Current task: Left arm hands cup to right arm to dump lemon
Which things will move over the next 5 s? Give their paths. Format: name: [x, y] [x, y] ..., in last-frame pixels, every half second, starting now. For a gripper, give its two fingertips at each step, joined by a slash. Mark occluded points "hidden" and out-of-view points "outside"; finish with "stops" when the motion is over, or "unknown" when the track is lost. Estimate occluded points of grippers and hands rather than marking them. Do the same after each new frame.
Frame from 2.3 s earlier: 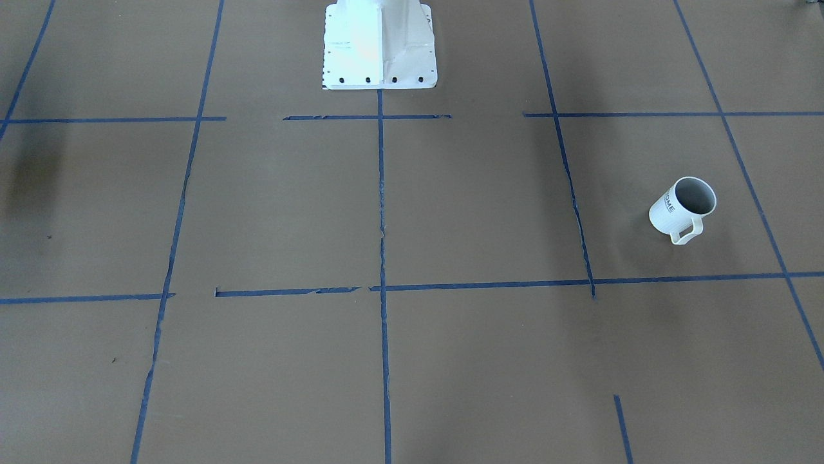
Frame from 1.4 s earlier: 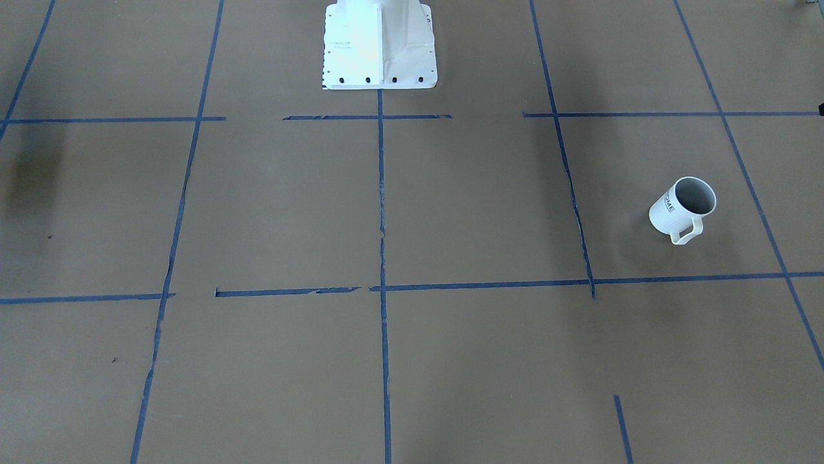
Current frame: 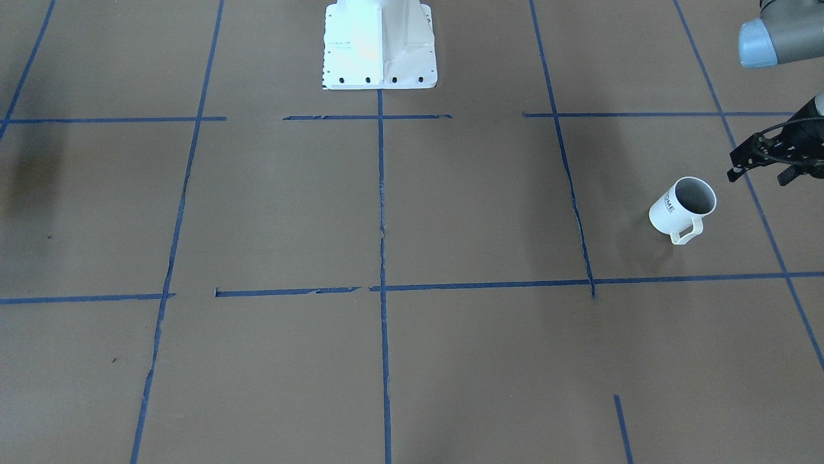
white mug: [682, 210] [682, 210] [682, 210] [677, 211] [665, 212] [647, 214] [582, 213] [527, 211] [486, 208] [448, 204] [434, 198]
robot's left gripper: [784, 180]/[736, 176] [752, 193]/[707, 190] [737, 194]/[698, 193] [708, 199]/[704, 199] [702, 195]/[700, 195] [676, 202]/[674, 203] [614, 204]/[612, 205] [544, 191]/[542, 192] [498, 179]/[496, 180] [463, 182]/[462, 184] [447, 179]/[445, 180]
robot's right gripper: outside outside outside outside outside outside outside [64, 196]/[18, 235] [163, 211]/[116, 250] [271, 203]/[228, 241] [350, 179]/[308, 213]

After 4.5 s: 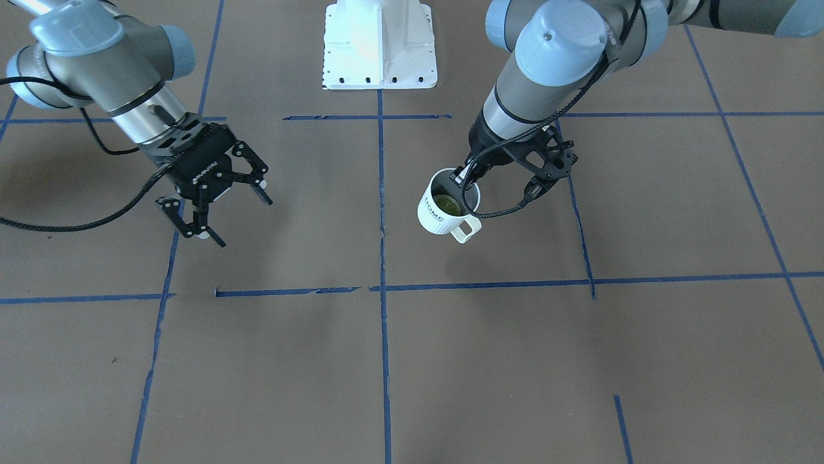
white mug: [449, 205] [435, 199] [422, 193] [407, 185] [391, 174] [377, 164] stops
yellow-green lemon: [445, 208] [432, 201] [419, 195] [404, 186] [389, 175] [375, 165] stops
robot's left gripper: [466, 182]/[464, 184] [448, 179]/[446, 180] [436, 171]/[434, 173] [419, 159]/[417, 160] [400, 146]/[398, 147] [392, 141]/[391, 142] [391, 140]/[390, 141] [393, 134]/[385, 140] [416, 111]/[374, 135] [421, 112]/[379, 136] [428, 111]/[387, 135]
robot's right gripper: [263, 204]/[219, 242] [345, 181]/[303, 215] [383, 153]/[345, 186] [386, 150]/[349, 183] stops

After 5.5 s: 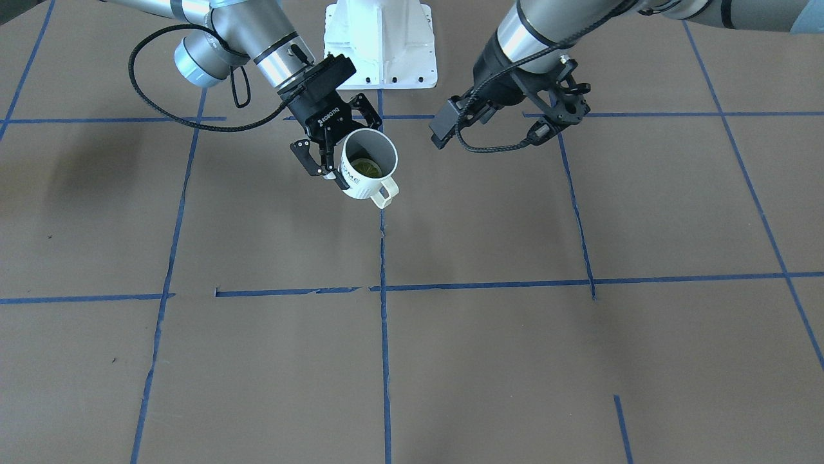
white mug: [369, 166] [331, 188] [250, 214] [146, 190] [56, 174] [9, 179] hidden hidden hidden hidden hidden
yellow-green lemon: [366, 169] [330, 192] [257, 216] hidden hidden hidden hidden hidden hidden hidden hidden
robot's left gripper: [476, 119]/[434, 142] [527, 131]/[482, 143] [559, 146]/[513, 150] stops
robot's right gripper: [380, 158]/[346, 186] [348, 182]/[310, 209] [279, 208]/[231, 230] [175, 187]/[129, 207] [84, 168]/[43, 188] [2, 173]/outside outside outside outside outside outside

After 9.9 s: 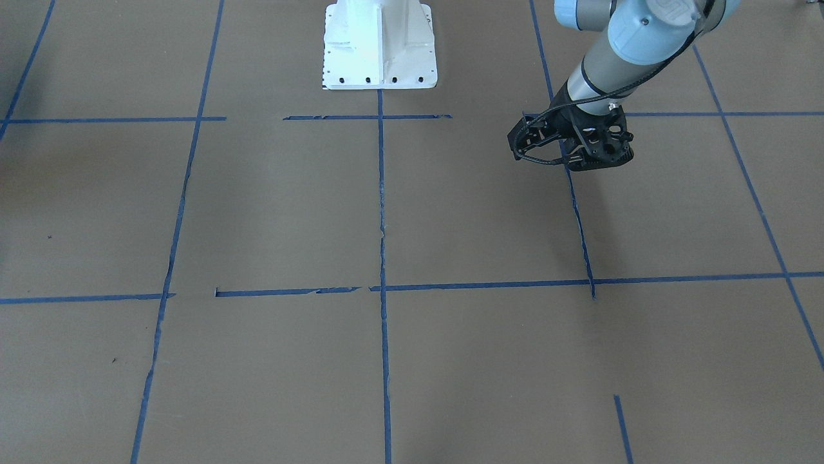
white mug: hidden hidden hidden hidden [79, 264] [161, 255] [283, 241] [363, 228] [376, 217] [389, 207] [395, 204]
robot's left gripper: [563, 149]/[517, 154] [563, 147]/[516, 152] [563, 147]/[517, 152] [562, 148]/[516, 153] [559, 146]/[512, 151] [549, 145]/[502, 148] [522, 144]/[475, 152] [481, 154]/[434, 170] [460, 168]/[414, 185] [454, 169]/[408, 185] [446, 172]/[401, 186]
robot's right gripper: outside outside outside outside [41, 243]/outside [244, 251]/[201, 279] [343, 235]/[300, 254] [386, 226]/[343, 243] [397, 214]/[357, 230] [406, 204]/[367, 221] [412, 198]/[373, 217]

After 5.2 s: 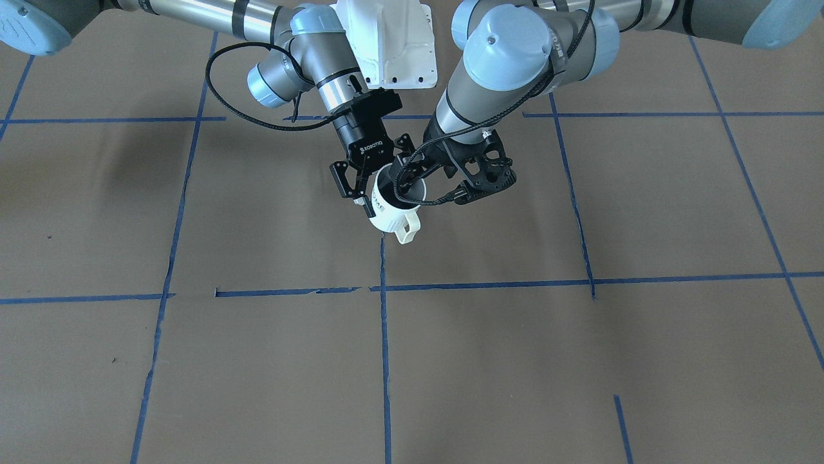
white mug: [397, 202] [398, 200] [400, 198] [400, 198] [400, 198] [400, 199] [404, 205] [410, 213] [443, 216] [501, 214] [546, 211]
robot's left gripper: [444, 172]/[402, 186] [443, 172]/[401, 186] [440, 173]/[401, 186] [428, 179]/[412, 184] [424, 182]/[418, 184] [422, 182]/[419, 183] [423, 184]/[421, 184] [428, 192]/[426, 193] [448, 212]/[445, 213] [505, 219]/[503, 220] [581, 186]/[578, 186]
robot's right gripper: [413, 197]/[373, 216] [414, 194]/[376, 213] [416, 191]/[378, 210] [417, 191]/[378, 210] [417, 191]/[379, 210] [418, 189]/[377, 209] [417, 187]/[375, 208] [416, 187]/[374, 208] [417, 185]/[375, 206] [418, 185]/[376, 206] [397, 213]/[353, 233]

